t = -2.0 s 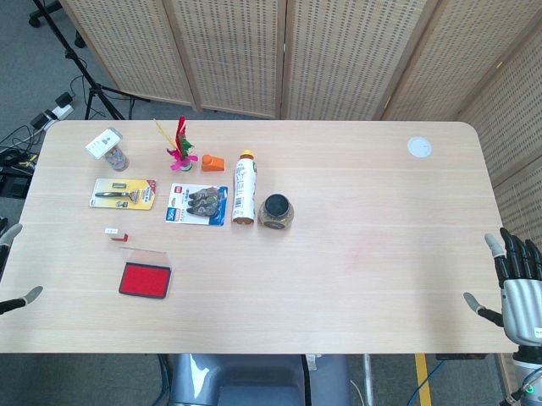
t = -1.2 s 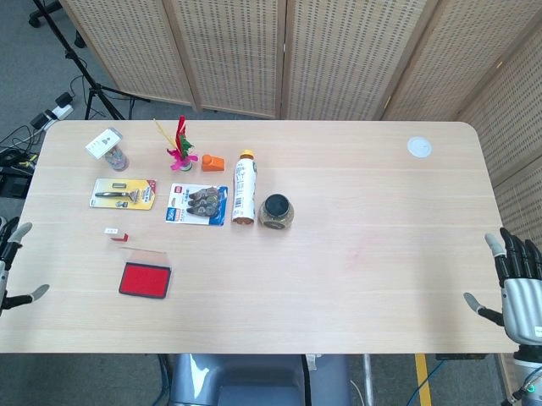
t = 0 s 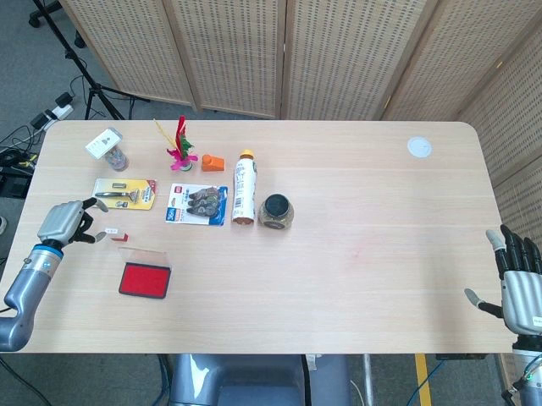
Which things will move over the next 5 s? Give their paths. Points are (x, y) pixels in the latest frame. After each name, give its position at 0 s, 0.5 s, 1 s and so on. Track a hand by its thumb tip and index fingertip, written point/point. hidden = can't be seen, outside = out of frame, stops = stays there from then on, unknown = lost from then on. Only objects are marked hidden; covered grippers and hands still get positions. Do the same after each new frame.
small white and red stamp: (116, 234) (116, 234) (116, 234) (116, 234) (117, 234) (115, 237) (109, 249) (130, 274) (141, 279) stops
left robot hand: (105, 233)/(107, 211) (108, 234)/(109, 218) (109, 237)/(111, 222) (112, 236)/(113, 226) (112, 234)/(113, 227) (109, 238)/(110, 230) (100, 250)/(102, 242) (122, 276)/(125, 268) (135, 281)/(138, 272) stops

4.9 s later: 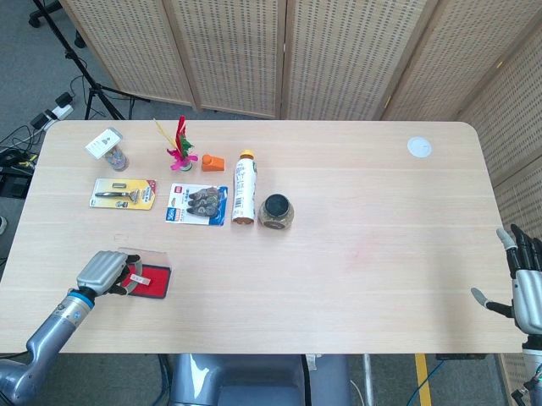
small white and red stamp: (141, 280) (141, 280) (141, 278) (141, 277) (128, 259) (96, 238) (92, 242) (94, 248) (95, 251) stops
left robot hand: (136, 282)/(139, 275) (138, 282)/(141, 275) (138, 282)/(141, 274) (137, 282)/(141, 274) (121, 263)/(123, 255) (90, 243)/(90, 234) (87, 245)/(87, 238) (90, 250)/(90, 243) (91, 253)/(92, 246) (91, 254)/(93, 246) (90, 253)/(93, 239)

